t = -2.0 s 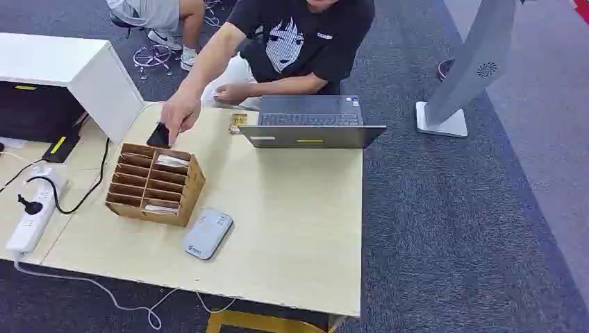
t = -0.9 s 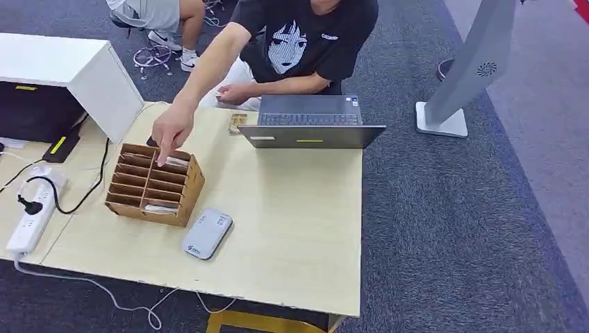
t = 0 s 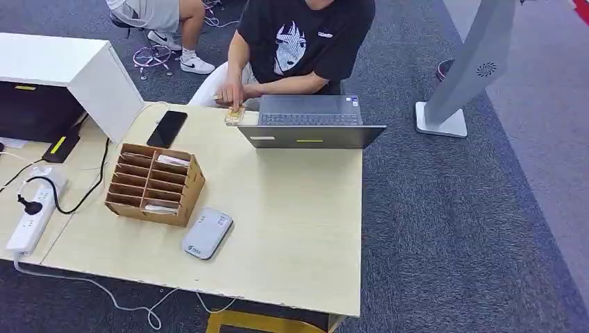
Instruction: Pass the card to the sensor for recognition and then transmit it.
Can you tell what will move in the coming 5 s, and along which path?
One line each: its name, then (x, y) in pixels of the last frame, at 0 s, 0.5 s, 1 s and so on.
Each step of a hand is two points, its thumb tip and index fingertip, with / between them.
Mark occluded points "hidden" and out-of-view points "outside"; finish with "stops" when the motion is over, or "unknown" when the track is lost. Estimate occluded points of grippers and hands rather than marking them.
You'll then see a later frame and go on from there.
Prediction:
yellow printed card: (236, 114) (227, 109) (218, 103) (215, 97) (210, 85) (157, 87) (93, 93) (83, 97) (82, 87) (83, 86) (114, 93)
robot hand: outside outside outside (2, 215)/(0, 189) (66, 156)/(17, 114) (81, 127)/(29, 76) (79, 109)/(40, 51) (84, 108)/(56, 50) (76, 93)/(71, 84) (79, 92)/(76, 84) (109, 102)/(106, 92)
human hand on the left: (230, 103)/(236, 111) (224, 100)/(224, 105) (218, 96)/(213, 99) (214, 92)/(208, 93) (211, 77)/(204, 77) (163, 76)/(162, 80) (104, 79)/(111, 88) (91, 85)/(100, 92) (81, 79)/(88, 87) (208, 51)/(199, 58) (225, 71)/(219, 76)
human hand on the right: (220, 92)/(216, 99) (222, 94)/(219, 102) (223, 97)/(221, 104) (222, 98)/(218, 104) (222, 97)/(217, 104) (220, 97)/(216, 104) (217, 97)/(214, 103) (217, 96)/(214, 102) (217, 95)/(214, 102) (219, 91)/(216, 99) (226, 77)/(222, 87)

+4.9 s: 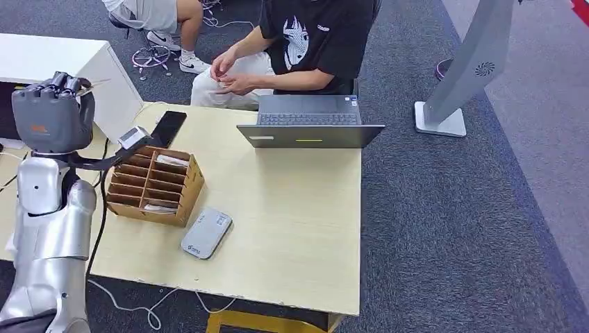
yellow printed card: (93, 86) (197, 121) (184, 150) (172, 178) (159, 207) (165, 207) (171, 209) (179, 217) (185, 227) (186, 227) (182, 230)
robot hand: (88, 93)/(85, 84) (192, 137)/(192, 123) (180, 162)/(179, 149) (168, 186)/(166, 175) (156, 211)/(153, 201) (161, 211)/(159, 203) (168, 213)/(166, 205) (178, 221)/(177, 213) (188, 230)/(186, 222) (188, 231)/(187, 223) (183, 234)/(182, 225)
human hand on the left: (222, 73)/(215, 78) (238, 63)/(235, 67) outside outside outside outside (195, 53)/(191, 55) (208, 52)/(201, 51) (215, 79)/(208, 81) (217, 91)/(212, 98) (227, 84)/(207, 91)
human hand on the right: (222, 80)/(218, 90) (242, 65)/(239, 75) outside outside outside outside (201, 89)/(198, 96) (215, 74)/(211, 81) (218, 84)/(215, 90) (221, 95)/(215, 102) (212, 91)/(208, 96)

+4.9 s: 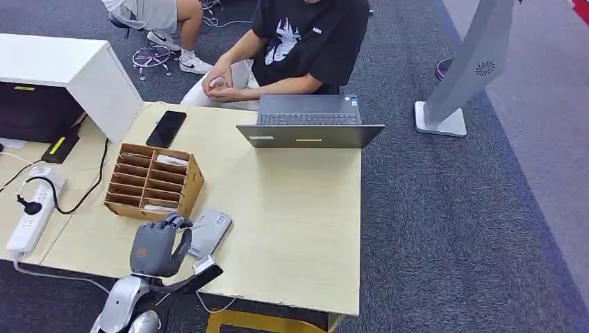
yellow printed card: (186, 227) (167, 241) (162, 224) (158, 207) (160, 205) (164, 208) (169, 213) (176, 221) (186, 222) (186, 225) (186, 228)
robot hand: (188, 231)/(187, 223) (165, 245)/(164, 235) (158, 230)/(158, 220) (152, 215)/(151, 204) (155, 212)/(154, 203) (160, 214)/(158, 205) (166, 218)/(164, 210) (172, 225)/(170, 217) (181, 227)/(179, 219) (185, 230)/(183, 222) (187, 232)/(185, 224)

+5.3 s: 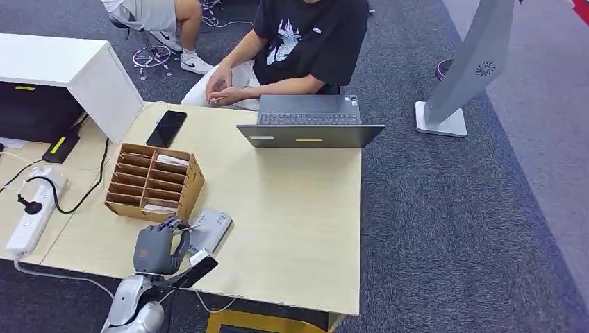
yellow printed card: (185, 229) (183, 232) (169, 205) (155, 178) (107, 137) (62, 107) (55, 101) (150, 101) (209, 96) (206, 94) (202, 92)
robot hand: (187, 233)/(185, 225) (188, 235)/(187, 226) (171, 208)/(170, 199) (155, 181)/(153, 172) (113, 140)/(109, 129) (68, 113)/(63, 100) (53, 110)/(49, 95) (71, 116)/(48, 74) (84, 124)/(54, 65) (104, 104)/(87, 31) (99, 91)/(100, 5)
human hand on the left: (227, 86)/(208, 97) (227, 86)/(209, 98) (221, 83)/(203, 92) (214, 79)/(196, 87) (194, 79)/(177, 83) (130, 88)/(117, 87) (63, 99)/(55, 94) (158, 97)/(150, 95) (198, 97)/(182, 101) (180, 117)/(155, 118) (177, 129)/(149, 127)
background person's hand: outside outside outside outside (137, 43)/(132, 49) (148, 41)/(143, 47) (144, 39)/(139, 45) (146, 44)/(140, 49) (149, 44)/(144, 50) stops

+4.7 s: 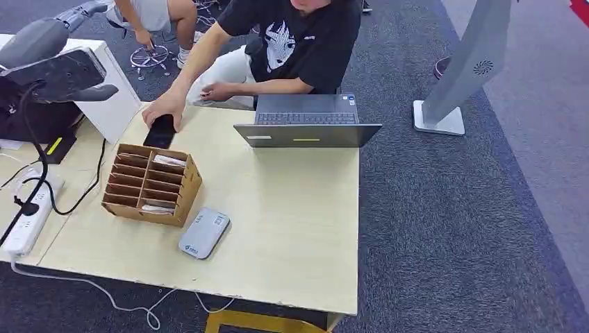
robot hand: (116, 89)/(105, 6) (88, 92)/(97, 4) (70, 123)/(87, 42) (74, 154)/(106, 105) (88, 177)/(117, 127) (107, 187)/(132, 144) (126, 197)/(147, 161) (129, 192)/(150, 156) (128, 181)/(148, 143) (128, 162)/(147, 117) (134, 158)/(151, 114)
human hand on the left: (177, 129)/(149, 126) (178, 129)/(149, 128) (178, 129)/(151, 127) (182, 101)/(163, 102) (225, 86)/(204, 92) (224, 84)/(203, 88) stops

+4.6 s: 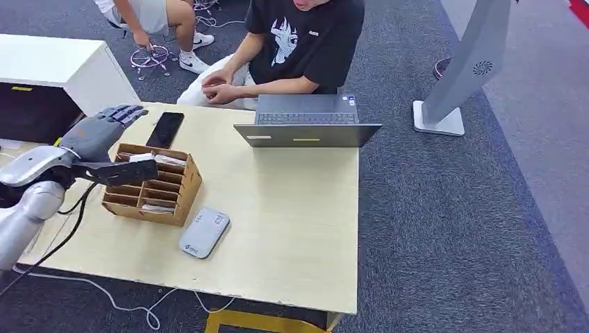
wooden slotted organizer: (156, 184) (156, 184) (156, 184) (156, 184) (156, 184) (156, 184) (156, 184) (156, 184) (152, 188) (149, 194) (144, 198)
robot hand: (129, 157)/(147, 111) (135, 158)/(153, 115) (142, 159)/(158, 118) (148, 161)/(163, 122) (153, 166)/(168, 127) (157, 171)/(172, 132) (160, 173)/(175, 136) (160, 174)/(174, 138) (160, 174)/(173, 147) (161, 173)/(171, 158) (159, 173)/(169, 168)

